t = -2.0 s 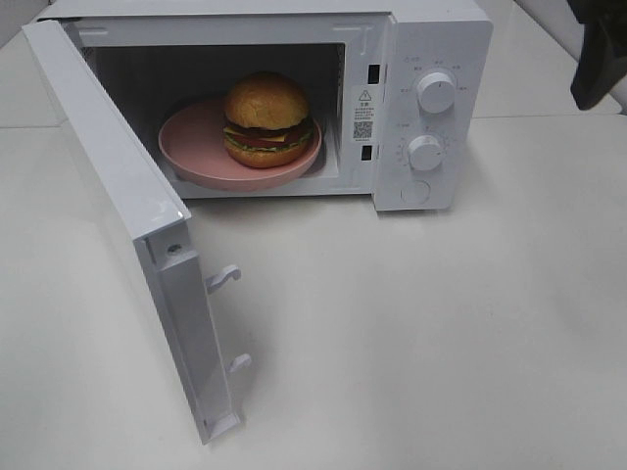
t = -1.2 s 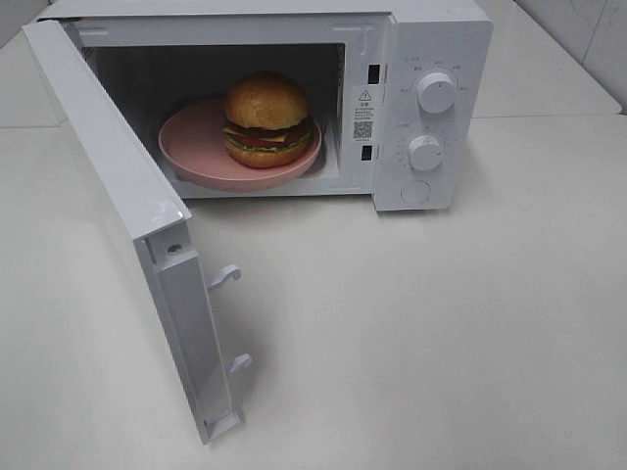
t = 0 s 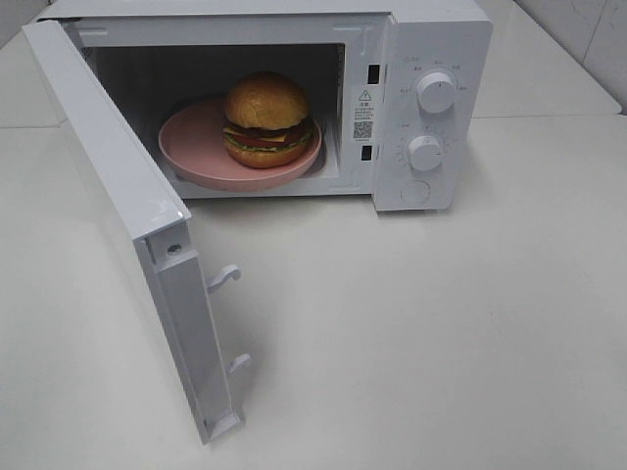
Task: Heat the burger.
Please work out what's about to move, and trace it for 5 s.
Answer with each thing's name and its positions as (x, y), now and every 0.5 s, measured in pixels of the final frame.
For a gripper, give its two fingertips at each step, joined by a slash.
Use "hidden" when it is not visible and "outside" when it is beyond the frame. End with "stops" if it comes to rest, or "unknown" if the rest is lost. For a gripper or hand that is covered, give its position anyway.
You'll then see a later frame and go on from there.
white microwave door: (131, 204) (131, 204) (131, 204) (131, 204) (131, 204) (147, 195) (223, 153) (223, 125) (222, 121) stops
left gripper: outside outside outside outside outside (25, 126)/(28, 136) (109, 117)/(113, 124) (181, 101)/(185, 107) (259, 114)/(264, 120) (285, 112)/(292, 117) (241, 136)/(251, 139)

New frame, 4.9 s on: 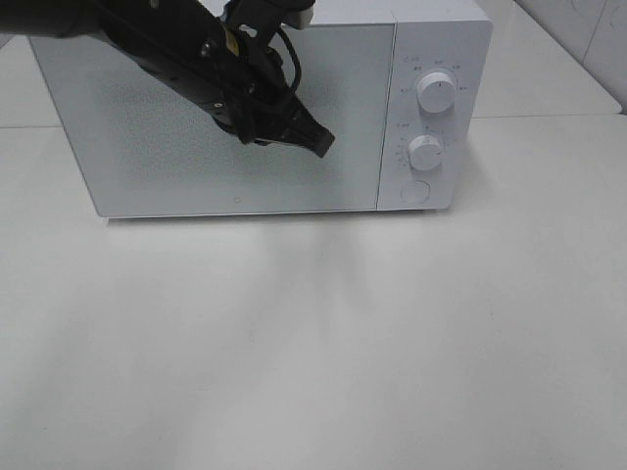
left gripper: (256, 138)/(265, 141) (183, 129)/(193, 133) outside outside outside outside outside outside outside outside outside

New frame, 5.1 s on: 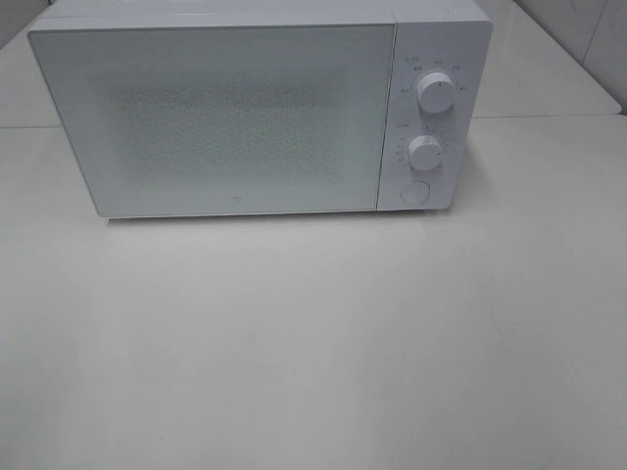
right gripper: outside outside outside outside (527, 89)/(586, 76) (453, 106)/(509, 98) (397, 147)/(457, 139) (387, 153)/(451, 148) (389, 156)/(455, 153) (390, 159)/(457, 156) (389, 151)/(456, 149)

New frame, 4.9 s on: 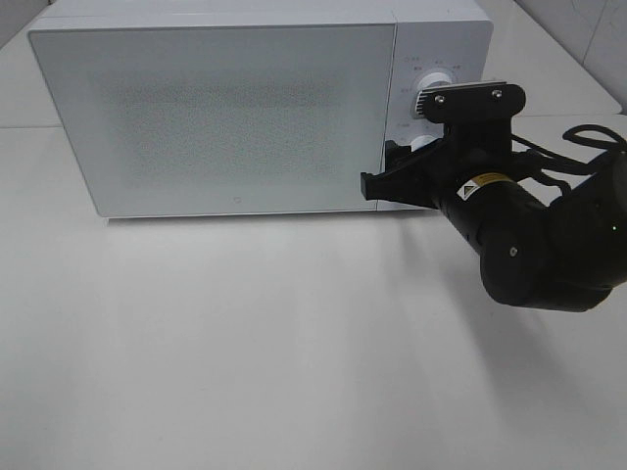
right gripper: (390, 150)/(458, 148) (384, 158)/(452, 156) (392, 152)/(458, 150) (391, 151)/(457, 149) (384, 143)/(451, 141) (388, 157)/(452, 155) (408, 154)/(442, 153) (409, 148)/(441, 158) (414, 140)/(437, 166) (419, 138)/(432, 168) (423, 136)/(426, 170)

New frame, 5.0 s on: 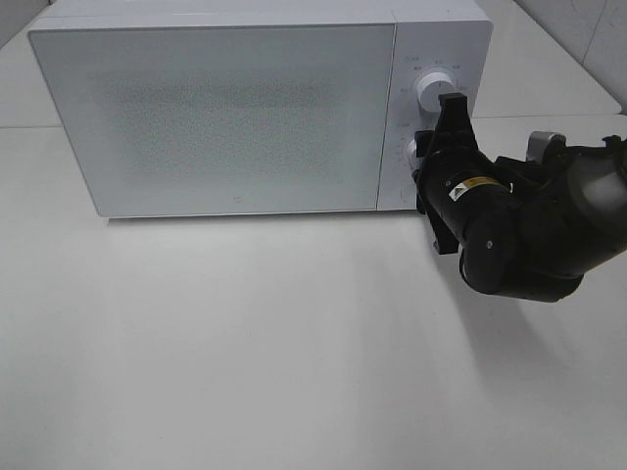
right gripper: (423, 136)/(426, 170) (421, 124)/(421, 192) (386, 132)/(415, 196) (353, 152)/(401, 177) (332, 180)/(394, 170) (361, 238)/(416, 212) (414, 255)/(481, 231) (482, 257)/(551, 235) (580, 208)/(625, 193) outside outside

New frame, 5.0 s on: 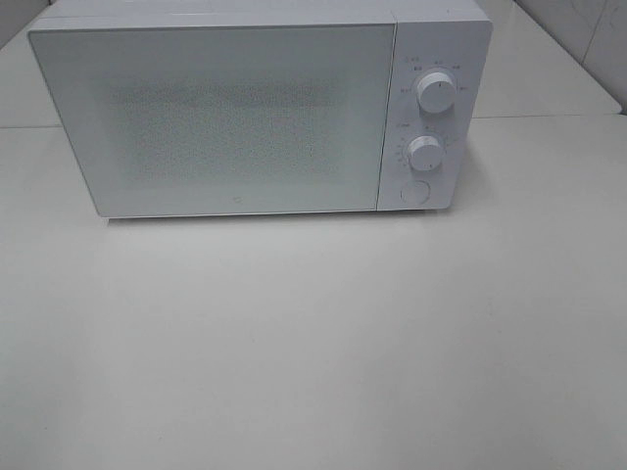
right gripper: outside outside outside outside outside outside outside outside (616, 77)/(621, 78) (587, 77)/(595, 75) (563, 109)/(570, 106)

